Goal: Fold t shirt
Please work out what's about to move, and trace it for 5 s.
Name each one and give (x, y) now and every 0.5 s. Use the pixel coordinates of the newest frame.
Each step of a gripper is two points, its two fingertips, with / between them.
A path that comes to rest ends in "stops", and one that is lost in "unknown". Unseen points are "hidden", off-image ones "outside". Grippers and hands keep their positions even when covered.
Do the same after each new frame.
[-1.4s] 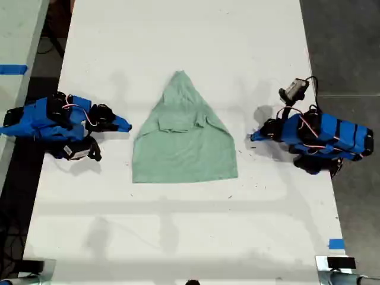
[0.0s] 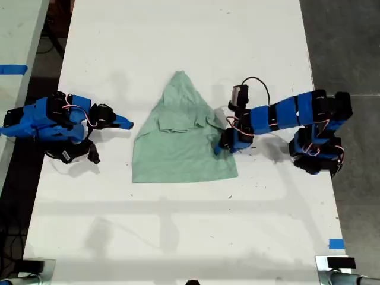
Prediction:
green t-shirt: (183, 137) (184, 137) (181, 137) (176, 137) stops
right gripper: (216, 153)/(230, 152) (223, 152)/(229, 152) (213, 147)/(215, 149) (177, 150)/(179, 152) (211, 139)/(213, 142) (252, 141)/(253, 144) stops

